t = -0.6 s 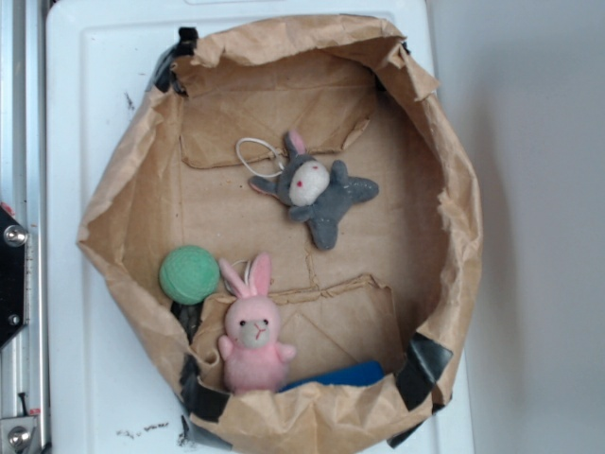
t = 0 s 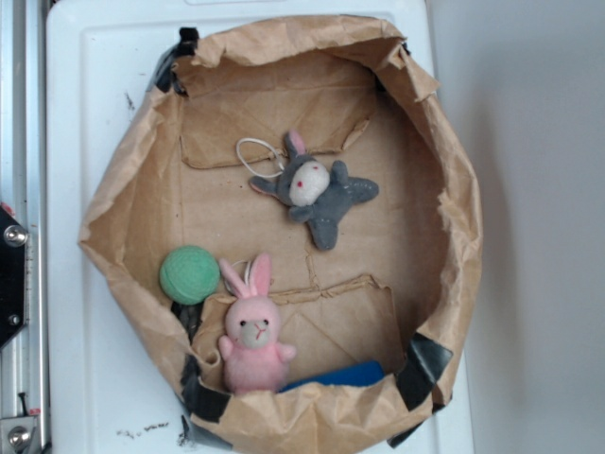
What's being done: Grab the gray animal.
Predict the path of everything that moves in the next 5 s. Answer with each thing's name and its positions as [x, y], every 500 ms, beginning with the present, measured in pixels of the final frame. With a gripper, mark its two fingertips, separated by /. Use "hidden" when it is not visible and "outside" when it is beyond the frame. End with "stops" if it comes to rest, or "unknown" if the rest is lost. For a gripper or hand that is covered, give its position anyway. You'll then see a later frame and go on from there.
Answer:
gray plush donkey: [316, 192] [316, 192] [316, 192] [316, 192] [316, 192] [316, 192] [316, 192] [316, 192] [316, 192] hidden [279, 201]
black robot gripper: outside outside [175, 222]/[260, 246] [200, 209]/[279, 234] [241, 187]/[312, 213] [291, 178]/[353, 201] [302, 182]/[353, 201] [305, 186]/[345, 203] [302, 191]/[336, 206] [285, 195]/[321, 209] [268, 193]/[306, 205]

